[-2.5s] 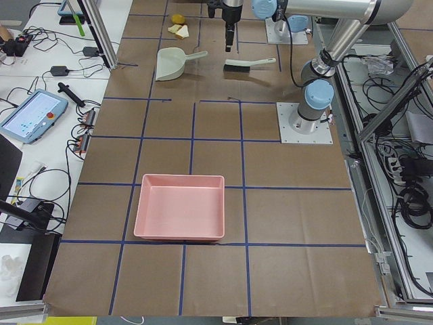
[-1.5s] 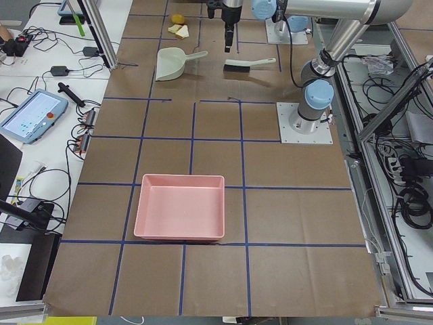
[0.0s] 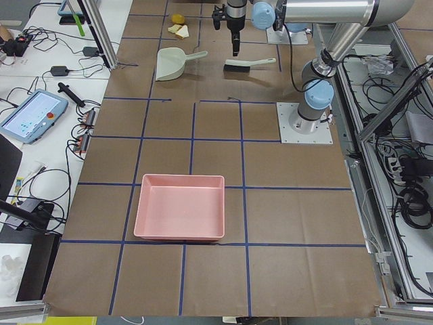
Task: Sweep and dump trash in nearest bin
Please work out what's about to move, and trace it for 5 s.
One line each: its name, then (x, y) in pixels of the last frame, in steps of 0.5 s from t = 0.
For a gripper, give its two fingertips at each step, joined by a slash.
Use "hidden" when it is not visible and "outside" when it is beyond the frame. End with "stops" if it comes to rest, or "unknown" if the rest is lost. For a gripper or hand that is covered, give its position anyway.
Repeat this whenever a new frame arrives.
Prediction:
robot's left gripper: (235, 56)/(234, 43) (248, 52)/(247, 40) (260, 61)/(257, 50) (261, 63)/(260, 51) (259, 63)/(258, 52) (261, 66)/(259, 55) (260, 68)/(259, 57) (262, 70)/(261, 61) (264, 67)/(264, 61) (267, 64)/(267, 61) (269, 65)/(269, 62)

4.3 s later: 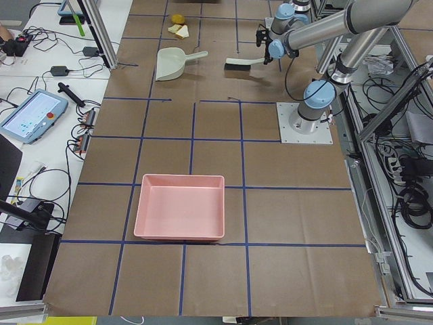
pale green hand brush with black bristles: (246, 64) (247, 65) (247, 67) (239, 71) (231, 74) (228, 73) (224, 71) (221, 69) (219, 70) stops
robot's left gripper: (265, 64)/(265, 61) (269, 64)/(269, 61) (268, 66)/(268, 63) (262, 67)/(262, 63) (254, 72)/(254, 68) (250, 70)/(250, 67) (249, 68)/(249, 64) (246, 68)/(246, 65) (242, 68)/(242, 64) (241, 66)/(240, 62) (243, 64)/(242, 61)
robot's right gripper: outside outside outside outside outside (203, 7)/outside (203, 30)/(204, 19) (204, 42)/(204, 31) (198, 57)/(199, 46) (195, 61)/(196, 50) (195, 63)/(196, 52)

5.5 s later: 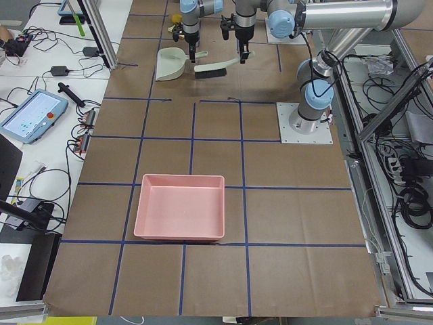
pale green dustpan: (175, 63) (174, 62) (173, 61) (172, 57) (171, 50) (173, 41) (174, 29) (175, 16) (178, 6) (184, 1) (186, 0)
robot's right gripper: (194, 62)/(195, 51) (195, 62)/(196, 53) (195, 60)/(195, 55) (193, 56)/(193, 53) (193, 49)/(193, 45) (196, 41)/(196, 37) (197, 27)/(197, 23) (197, 11)/(197, 7) outside outside outside

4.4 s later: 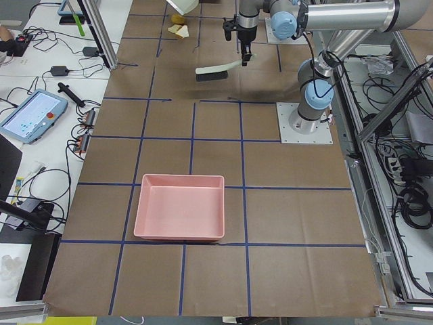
pale green hand brush with black bristles: (219, 70) (219, 69) (219, 69) (215, 64) (207, 55) (198, 45) (192, 37) (187, 33) (182, 32) (179, 30) (177, 30)
robot's left gripper: (244, 66)/(244, 63) (244, 66)/(243, 62) (244, 66)/(243, 62) (244, 65)/(243, 62) (240, 63)/(239, 60) (223, 50)/(223, 47) (212, 35)/(213, 31) (207, 35)/(208, 32) (200, 34)/(201, 30) (197, 30)/(198, 27) (195, 31)/(196, 29)

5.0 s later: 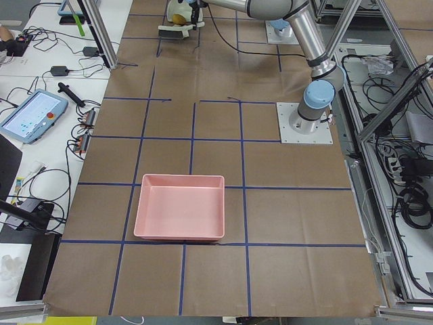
pale green hand brush with black bristles: (177, 30) (179, 30) (182, 30) (184, 28) (186, 19) (190, 12) (195, 5) (193, 4) (189, 6) stops
round yellow-orange food item: (179, 20) (178, 19) (178, 18) (177, 16) (175, 11) (175, 9) (176, 7) hidden hidden hidden hidden
small pale yellow scrap: (175, 28) (175, 27) (174, 26) (174, 26) hidden hidden (177, 15) (177, 15) (177, 16) (177, 16) (178, 13)
triangular bread piece: (183, 31) (183, 30) (183, 29) (183, 28) hidden hidden (187, 16) (187, 17) (187, 17) (187, 17) (188, 14)
robot's left gripper: (195, 31)/(196, 29) (196, 33)/(197, 31) (198, 33)/(199, 31) (201, 29)/(201, 27) (206, 18)/(206, 15) (213, 10)/(213, 7) (215, 2)/outside outside (210, 7)/(210, 5) (209, 7)/(208, 5) outside

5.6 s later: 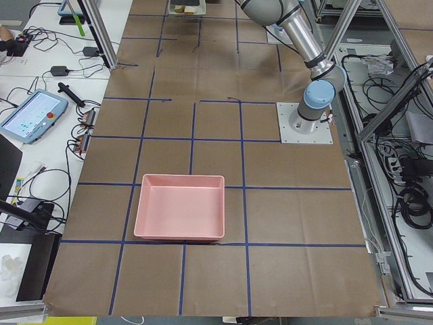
pale green hand brush with black bristles: (191, 1) (196, 9) (202, 19) (217, 39) (227, 47) (237, 54) (246, 61) (250, 68) (255, 75) stops
robot's left gripper: outside (217, 2)/outside (226, 19)/(226, 17) (241, 40)/(241, 38) (254, 56)/(253, 53) (263, 57)/(263, 54) (267, 61)/(267, 58) (269, 61)/(268, 58) (268, 62)/(267, 57) (262, 59)/(261, 50) (250, 49)/(250, 39)

